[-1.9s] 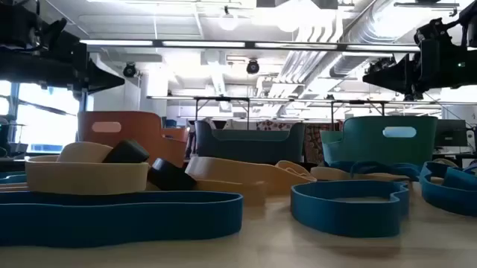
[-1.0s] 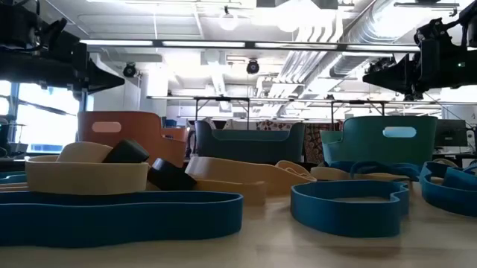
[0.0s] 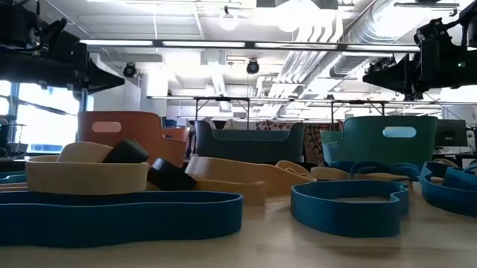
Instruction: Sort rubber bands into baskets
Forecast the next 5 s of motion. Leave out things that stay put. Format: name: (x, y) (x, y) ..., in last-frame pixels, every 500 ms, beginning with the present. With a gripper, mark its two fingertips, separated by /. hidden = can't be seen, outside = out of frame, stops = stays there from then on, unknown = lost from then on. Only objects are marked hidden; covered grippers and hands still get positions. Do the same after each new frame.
robot's left gripper: (125, 83)/(125, 83) (125, 81)/(125, 81) (121, 40)/(121, 40) (123, 23)/(123, 23) (138, 21)/(138, 21) (156, 42)/(156, 42) (158, 19)/(158, 19) (177, 26)/(175, 24) (177, 51)/(177, 51) (119, 119)/(117, 118) (110, 167)/(97, 166)

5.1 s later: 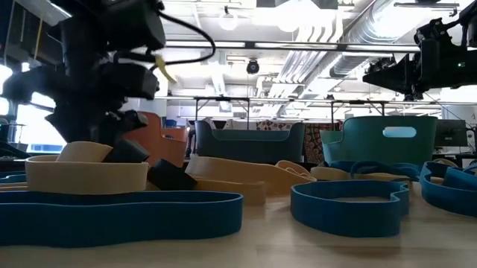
black rubber band: hidden hidden hidden hidden hidden (190, 119) (212, 97) hidden hidden hidden hidden
robot's left gripper: (106, 174)/(92, 174) (125, 156)/(124, 156) (124, 151)/(119, 149) (119, 154)/(104, 152) (98, 186)/(86, 186) (162, 119)/(162, 118) (231, 66)/(231, 66) (257, 86)/(257, 86) (257, 129)/(257, 129) (253, 149)/(253, 149) (257, 143)/(257, 145)

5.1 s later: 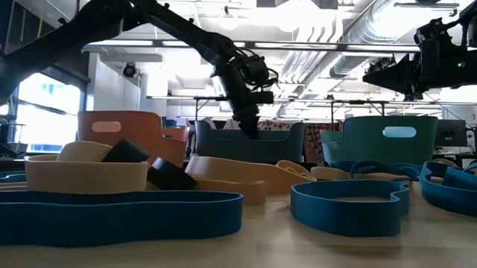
thin tan rubber band: (294, 172) (294, 172) (294, 172) (294, 172) (294, 172) (294, 172) (294, 172) (294, 172) (294, 172) (289, 163) (283, 151)
robot's left gripper: (257, 143)/(257, 145) (270, 118)/(270, 118) (292, 103)/(292, 103) (285, 80)/(285, 80) (245, 59)/(245, 59) (212, 58)/(212, 58) (203, 56)/(203, 56) (201, 48)/(201, 48) (191, 29)/(191, 29) (189, 32)/(189, 32) (188, 32)/(188, 32)
robot's right gripper: (363, 80)/(363, 80) (363, 80)/(363, 80) (363, 80)/(363, 80) (363, 80)/(363, 80) (363, 79)/(363, 79) (364, 65)/(364, 65) (350, 59)/(350, 59) (317, 53)/(316, 56) (290, 109)/(287, 112) (284, 170)/(280, 166) (268, 158)/(267, 157)

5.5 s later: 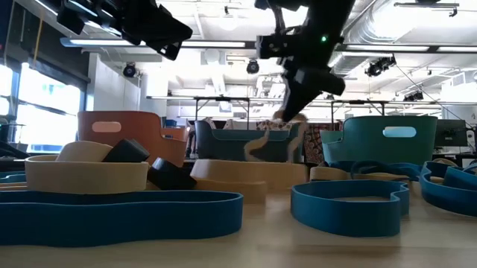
thin tan rubber band: (277, 140) (319, 106) (347, 80) (365, 124) hidden hidden hidden hidden hidden hidden hidden
robot's left gripper: (189, 33)/(189, 33) (189, 33)/(189, 33) (191, 35)/(191, 35) (192, 36)/(192, 36) (192, 37)/(192, 37) (193, 39)/(193, 39) (193, 44)/(193, 44) (175, 67)/(175, 67) (144, 93)/(143, 92) (139, 143)/(135, 144) (120, 175)/(117, 178)
robot's right gripper: (287, 119)/(287, 119) (319, 74)/(319, 74) (352, 63)/(352, 63) (364, 114)/(364, 114) (354, 132)/(354, 132) (357, 149)/(360, 146) (345, 123)/(346, 122) (315, 90)/(315, 90) (294, 73)/(294, 73) (300, 65)/(300, 65) (301, 63)/(301, 63)

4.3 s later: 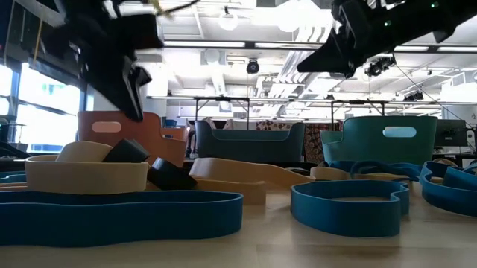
robot's left gripper: (140, 122)/(136, 121) (121, 168)/(117, 170) (121, 171)/(119, 174) (118, 169)/(115, 172) (112, 171)/(109, 174) (120, 156)/(116, 159) (120, 170)/(117, 173) (109, 179)/(109, 179) (140, 131)/(140, 131) (174, 73)/(174, 73) (171, 72)/(171, 72)

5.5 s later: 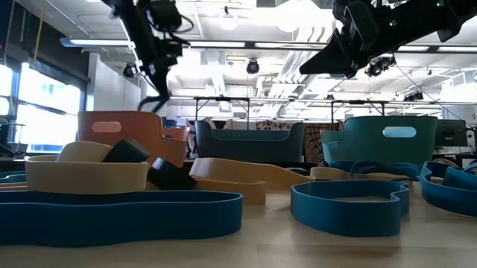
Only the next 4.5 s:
robot's left gripper: (166, 100)/(166, 100) (146, 122)/(146, 122) (148, 128)/(148, 128) (153, 133)/(154, 134) (178, 124)/(180, 125) (220, 100)/(220, 100) (246, 75)/(246, 75) (253, 63)/(253, 63) (231, 33)/(231, 33) (198, 31)/(198, 31)
robot's right gripper: (300, 70)/(300, 70) (302, 75)/(302, 75) (302, 75)/(302, 75) (302, 75)/(302, 75) (309, 89)/(309, 89) (310, 90)/(310, 90) (304, 76)/(304, 77) (301, 74)/(301, 78) (290, 121)/(287, 118) (293, 170)/(289, 163)

